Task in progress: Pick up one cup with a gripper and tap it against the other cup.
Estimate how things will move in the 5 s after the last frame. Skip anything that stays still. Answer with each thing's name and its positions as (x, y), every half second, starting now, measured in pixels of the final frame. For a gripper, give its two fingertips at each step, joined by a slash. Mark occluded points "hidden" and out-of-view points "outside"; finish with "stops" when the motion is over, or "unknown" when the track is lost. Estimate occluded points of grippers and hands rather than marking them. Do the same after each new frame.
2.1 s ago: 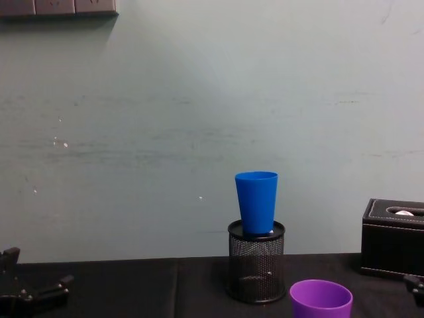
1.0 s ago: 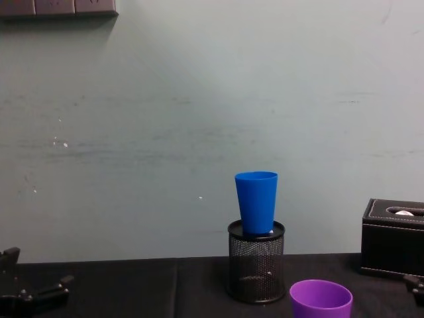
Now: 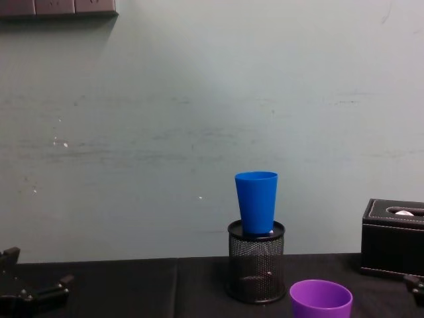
purple plastic cup: (320, 317) (320, 317) (320, 317) (320, 317) (320, 317) (320, 317) (318, 315) (313, 314) (308, 313) (305, 313) (304, 313)
robot's right gripper: (409, 283)/outside (381, 293)/outside (386, 307)/outside outside outside outside/(399, 298) outside/(365, 293) outside/(345, 291) (290, 316)/(333, 290) (280, 314)/(321, 288) (267, 312)/(308, 285)

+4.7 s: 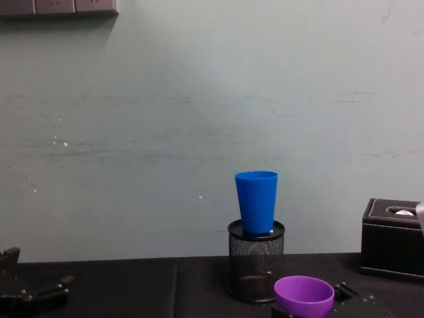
purple plastic cup: (303, 313) (304, 313) (304, 313) (304, 313) (306, 311) (313, 295) (323, 274) (330, 254) (329, 232) (317, 216) (301, 205)
robot's right gripper: (273, 312)/(314, 286) (267, 312)/(308, 286) (272, 308)/(304, 287) (273, 307)/(303, 288) (275, 306)/(305, 286) (279, 291)/(309, 270) (291, 261)/(322, 242) (301, 243)/(332, 225) (301, 216)/(330, 201) (290, 201)/(317, 186) (274, 192)/(301, 179)

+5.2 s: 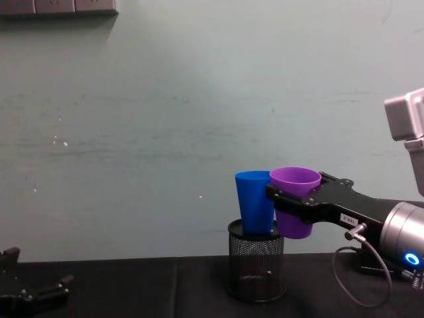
purple plastic cup: (295, 201) (290, 198) (286, 194) (283, 192) (283, 194) (283, 196) (289, 205) (298, 214) (306, 224) (310, 237) (309, 254)
robot's right gripper: (269, 190)/(297, 176) (263, 186)/(290, 171) (260, 182)/(286, 167) (258, 180)/(283, 165) (257, 181)/(282, 166) (256, 183)/(282, 168) (263, 193)/(290, 178) (265, 196)/(293, 180) (274, 211)/(302, 194) (279, 223)/(307, 205) (277, 240)/(305, 222)

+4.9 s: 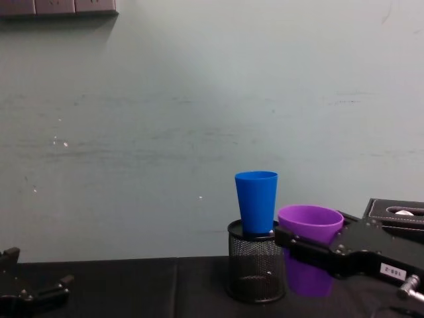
purple plastic cup: (310, 249) (305, 272) (307, 285) (309, 297) (313, 303) (317, 309) (320, 315) stops
robot's right gripper: (277, 235)/(305, 217) (272, 257)/(301, 238) (274, 270)/(302, 251) (277, 287)/(306, 266) (281, 294)/(309, 273) (280, 301)/(309, 280) (286, 312)/(315, 291) stops

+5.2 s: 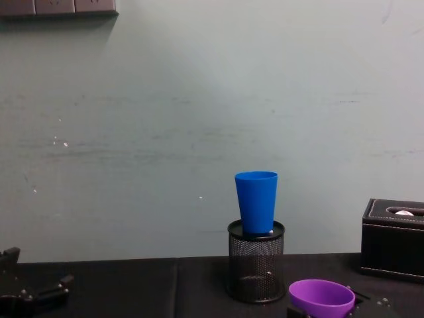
robot's right gripper: (289, 312)/(317, 291) (289, 312)/(317, 291) (289, 312)/(317, 291) (289, 312)/(317, 291) (289, 312)/(317, 291) (289, 312)/(317, 291) (289, 312)/(317, 291) (286, 315)/(320, 289) (285, 317)/(322, 288) (284, 312)/(321, 283) (287, 293)/(327, 264)

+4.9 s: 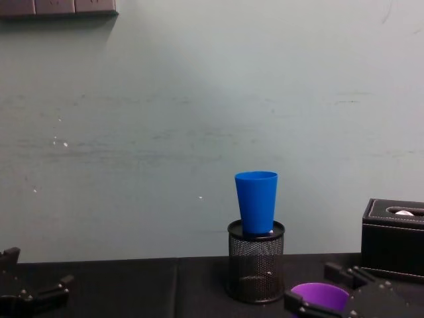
robot's right gripper: (285, 300)/(323, 271) (289, 275)/(330, 246) (284, 278)/(324, 249) (290, 273)/(331, 246) (329, 254)/(375, 233) (367, 260)/(418, 243) (388, 283)/outside (382, 295)/outside stops

